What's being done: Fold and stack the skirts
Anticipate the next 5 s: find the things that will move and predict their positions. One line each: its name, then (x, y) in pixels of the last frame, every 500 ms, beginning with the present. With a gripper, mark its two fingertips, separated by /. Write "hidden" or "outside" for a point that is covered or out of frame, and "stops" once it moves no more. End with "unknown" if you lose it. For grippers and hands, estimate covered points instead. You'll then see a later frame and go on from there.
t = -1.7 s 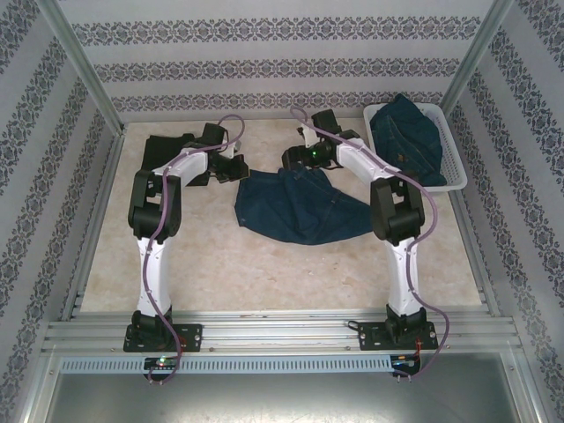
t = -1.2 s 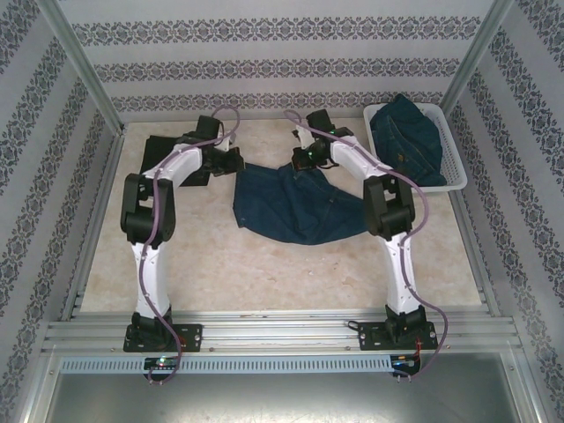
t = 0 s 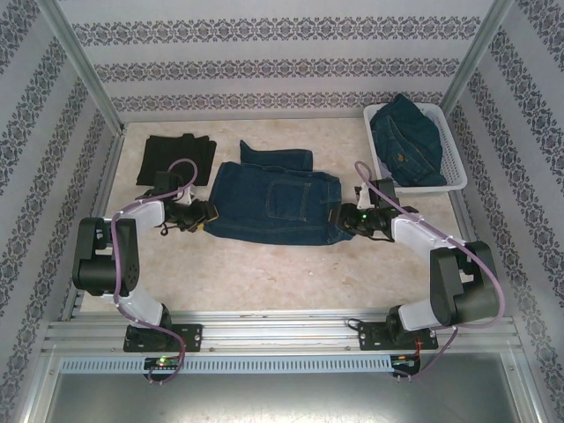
blue denim button skirt: (276, 199) (276, 199) (276, 199) (276, 200) (281, 198) (276, 181) (274, 173) (281, 179) (284, 189) (283, 195) (279, 201)
robot's left gripper: (208, 222)/(216, 216) (208, 225)/(216, 219) (208, 224)/(215, 220) (208, 226)/(214, 223) (211, 228)/(211, 227) (176, 131)/(177, 131) (182, 68)/(182, 68) (181, 49)/(182, 49) (191, 237)/(212, 226) (218, 207)/(243, 196) (214, 238)/(238, 225)
robot's right gripper: (331, 218)/(345, 224) (329, 224)/(336, 226) (332, 221)/(334, 222) (332, 225)/(335, 226) (332, 224)/(333, 224) (367, 149)/(367, 149) (369, 102)/(369, 102) (362, 86)/(362, 86) (342, 217)/(355, 220) (330, 206)/(350, 219) (315, 229)/(338, 244)

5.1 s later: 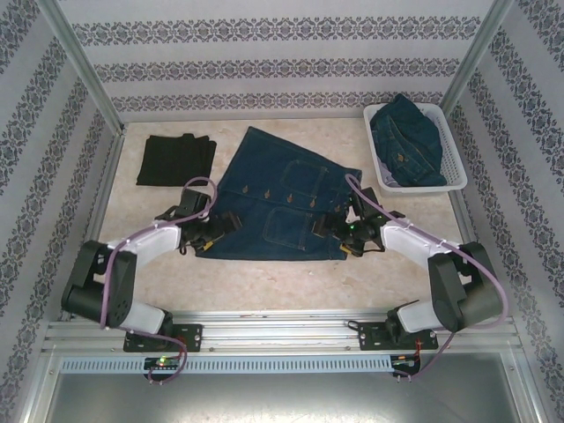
blue denim button skirt: (278, 203) (271, 208) (269, 210) (269, 210) (271, 211) (279, 216) (278, 216) (277, 217) (264, 217) stops
robot's left gripper: (212, 243)/(236, 228) (209, 239)/(231, 220) (208, 254)/(231, 236) (207, 258)/(230, 239) (205, 257)/(228, 239) (207, 256)/(230, 237) (227, 223)/(250, 207) (232, 223)/(254, 206) (218, 219)/(237, 199) (224, 216)/(245, 198) (218, 223)/(237, 203)
robot's right gripper: (317, 232)/(340, 246) (331, 205)/(343, 210) (328, 212)/(335, 215) (327, 212)/(333, 215) (340, 204)/(340, 204) (350, 226)/(358, 229) (320, 222)/(345, 236) (324, 255)/(348, 272) (321, 229)/(348, 242) (288, 253)/(313, 265) (302, 233)/(328, 246)

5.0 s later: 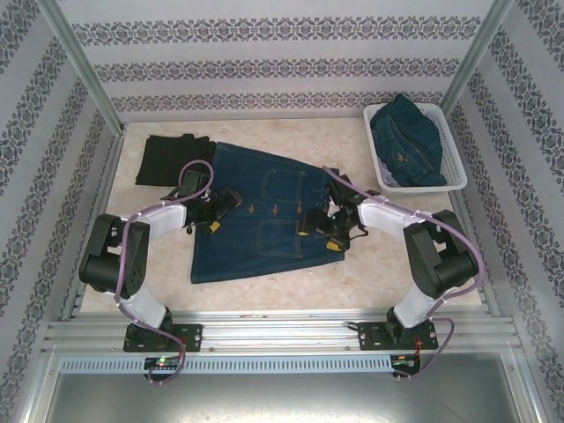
blue denim button skirt: (264, 213) (265, 216) (265, 216) (267, 217) (270, 219) (274, 220) (279, 212) (284, 188) (287, 186) (282, 211) (280, 215)
white plastic basket: (415, 148) (415, 148) (415, 148) (415, 148) (415, 148) (415, 148) (415, 148) (415, 148) (414, 150) (404, 160) (403, 161)
crumpled denim skirt: (407, 144) (407, 144) (407, 144) (407, 144) (407, 144) (407, 144) (407, 144) (407, 144) (406, 144) (398, 155) (397, 156)
robot's left gripper: (218, 223)/(237, 203) (215, 221)/(235, 201) (176, 266)/(201, 246) (180, 297)/(199, 276) (190, 288)/(202, 272) (195, 281)/(195, 280) (197, 242)/(198, 241) (222, 151)/(223, 151) (240, 169)/(241, 168) (218, 213)/(219, 213) (214, 186)/(214, 185)
robot's right gripper: (302, 234)/(328, 246) (313, 243)/(340, 254) (334, 256)/(350, 269) (333, 259)/(342, 269) (331, 258)/(339, 268) (338, 264)/(339, 265) (349, 257)/(349, 258) (362, 204)/(362, 204) (355, 195)/(355, 195) (344, 214)/(344, 214) (347, 207)/(347, 207)

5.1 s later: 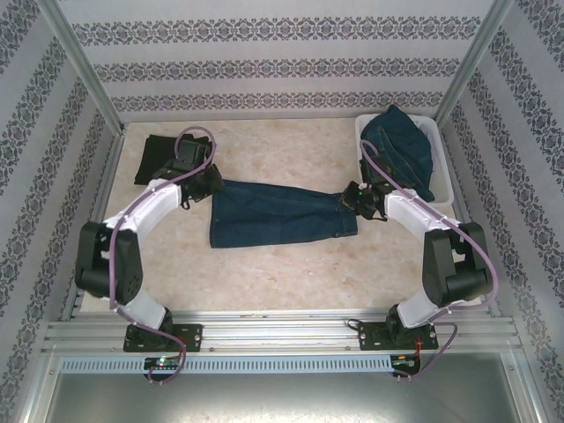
blue denim button skirt: (280, 214) (279, 214) (278, 214) (278, 214) (280, 210) (282, 205) (280, 205) (279, 205) (278, 204) (270, 207) (259, 211)
robot's left gripper: (216, 184)/(216, 183) (202, 183)/(228, 168) (232, 228)/(255, 212) (225, 223)/(248, 207) (246, 182)/(267, 169) (247, 173)/(267, 162) (237, 176)/(256, 161) (240, 179)/(260, 163) (244, 214)/(259, 193) (226, 216)/(241, 195) (213, 218)/(231, 198)
robot's right gripper: (345, 203)/(347, 204) (333, 182)/(358, 197) (309, 200)/(333, 212) (307, 196)/(332, 208) (302, 177)/(324, 192) (302, 172)/(324, 187) (319, 181)/(340, 197) (298, 184)/(320, 199) (269, 199)/(285, 218) (311, 204)/(329, 223) (333, 218)/(349, 228)

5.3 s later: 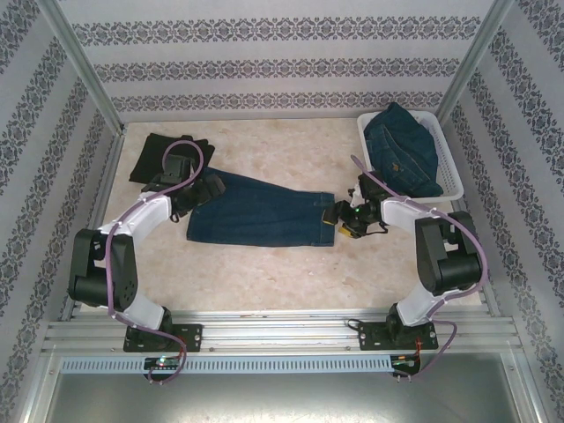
blue denim button skirt: (258, 211) (255, 210) (260, 210) (275, 208) (260, 206) (259, 208) (260, 208) (260, 209) (260, 210) (259, 211) (256, 215)
robot's left gripper: (193, 203)/(217, 189) (183, 221)/(200, 213) (193, 219)/(202, 214) (221, 219)/(227, 216) (225, 218)/(231, 214) (231, 220)/(238, 216) (229, 220)/(236, 216) (219, 221)/(235, 211) (188, 211)/(211, 194) (255, 201)/(263, 197) (242, 217)/(251, 213)
robot's right gripper: (325, 220)/(339, 230) (315, 221)/(320, 225) (321, 212)/(322, 212) (328, 198)/(329, 199) (270, 191)/(271, 191) (266, 197)/(267, 197) (288, 198)/(289, 198) (263, 199)/(272, 200) (236, 188)/(253, 194) (266, 159)/(285, 171) (267, 182)/(286, 195)

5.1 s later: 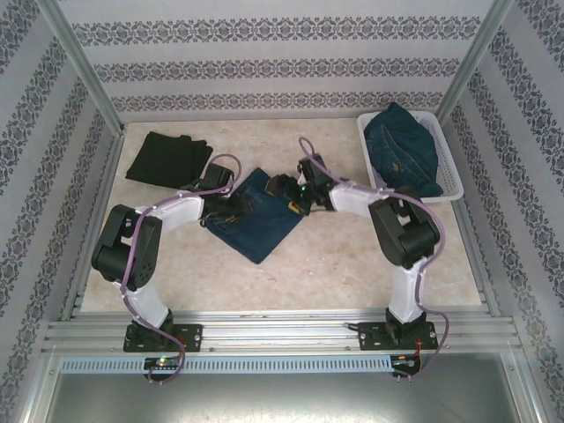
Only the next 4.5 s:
blue denim button skirt: (256, 216) (248, 220) (248, 220) (248, 220) (249, 219) (250, 218) (239, 208) (223, 181) (194, 152) (185, 149)
robot's left gripper: (237, 215)/(247, 211) (228, 195)/(241, 190) (227, 223)/(237, 216) (214, 215)/(233, 205) (205, 231)/(220, 223) (216, 227)/(223, 224) (212, 219)/(213, 218) (197, 172)/(198, 172) (181, 136)/(182, 137) (169, 134)/(170, 134)
robot's right gripper: (269, 191)/(288, 205) (273, 185)/(294, 192) (270, 190)/(275, 191) (273, 183)/(286, 186) (302, 177)/(329, 182) (317, 180)/(346, 185) stops

